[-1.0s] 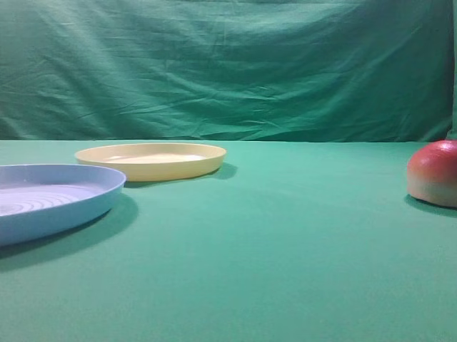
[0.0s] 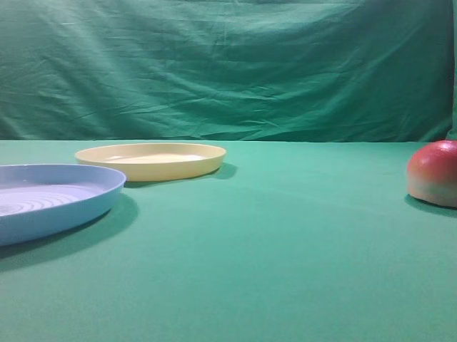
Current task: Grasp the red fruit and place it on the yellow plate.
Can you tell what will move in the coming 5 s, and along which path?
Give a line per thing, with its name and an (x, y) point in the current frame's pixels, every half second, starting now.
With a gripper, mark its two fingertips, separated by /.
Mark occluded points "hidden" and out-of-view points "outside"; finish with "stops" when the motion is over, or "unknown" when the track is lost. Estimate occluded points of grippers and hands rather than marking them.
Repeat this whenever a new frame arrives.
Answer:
red fruit: (443, 174) (443, 174) (443, 174) (443, 174) (443, 174) (443, 174) (443, 174) (435, 163) (361, 76) (195, 48) (150, 137)
black robot gripper: outside outside outside outside outside outside (431, 137)/(453, 129) (418, 192)/(444, 181) (347, 96)/(375, 90) (182, 61)/(209, 57) (133, 117)/(193, 119)

